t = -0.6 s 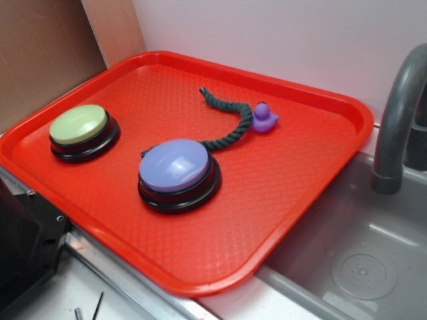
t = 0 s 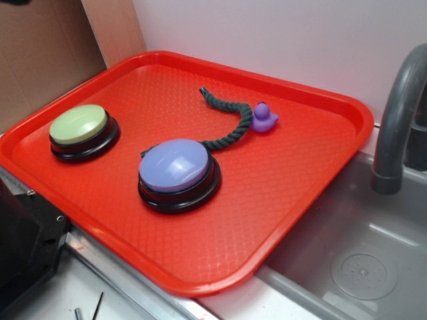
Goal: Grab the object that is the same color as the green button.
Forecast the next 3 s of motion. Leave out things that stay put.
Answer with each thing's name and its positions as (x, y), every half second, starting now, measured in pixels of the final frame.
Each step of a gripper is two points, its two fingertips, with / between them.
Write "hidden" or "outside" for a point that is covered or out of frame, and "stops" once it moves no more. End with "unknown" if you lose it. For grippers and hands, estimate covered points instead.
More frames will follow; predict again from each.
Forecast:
dark green rope: (225, 128) (225, 128) (225, 128) (225, 128) (225, 130) (216, 129) (189, 113)
robot's right gripper: outside/(30, 0) (94, 48)/(146, 48) (175, 90)/(227, 94) (210, 133)/(260, 140) (237, 137)/(267, 141) (233, 138)/(251, 140) (201, 64)/(218, 65)

